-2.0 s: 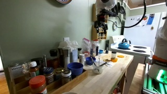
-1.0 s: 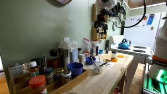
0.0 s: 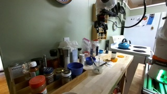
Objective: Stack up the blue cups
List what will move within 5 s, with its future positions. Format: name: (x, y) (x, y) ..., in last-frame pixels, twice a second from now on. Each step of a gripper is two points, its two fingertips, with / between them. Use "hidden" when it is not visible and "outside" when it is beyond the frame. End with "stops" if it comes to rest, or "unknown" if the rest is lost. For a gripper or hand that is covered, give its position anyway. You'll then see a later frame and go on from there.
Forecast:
gripper: (105, 34)/(98, 33) (105, 34)/(98, 33) (105, 34)/(98, 33) (100, 39)/(93, 39) (94, 46)/(86, 46) (88, 46)/(80, 45) (87, 50)/(81, 50) (83, 52)/(77, 52) (81, 58)/(75, 60) (79, 63)/(75, 64) (76, 64)/(76, 64)

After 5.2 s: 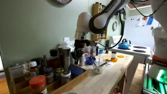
blue plastic cup: (75, 70) (75, 70) (75, 70) (75, 70) (75, 70) (75, 66) (79, 54) (87, 45) (91, 46) (92, 49) (93, 52)
gripper: (76, 64)/(76, 64) (75, 61)/(70, 61) (76, 63)/(68, 61) (76, 67)/(70, 66) (73, 68)/(72, 67) (71, 64)/(71, 64) (75, 49)/(75, 49) (84, 42)/(84, 42) (87, 45)/(87, 45) (89, 49)/(88, 49) (89, 51)/(89, 51)

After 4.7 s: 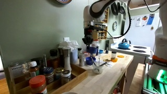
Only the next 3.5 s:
blue plastic cup: (92, 50) (93, 53) (92, 54) (91, 55) (90, 56) (90, 56) (91, 57) (91, 58)
gripper: (89, 49)/(88, 49) (90, 52)/(90, 53) (87, 55)/(87, 55) (86, 56)/(86, 56) (88, 56)/(88, 56) (87, 57)/(87, 57) (88, 57)/(88, 57) (88, 55)/(85, 57)

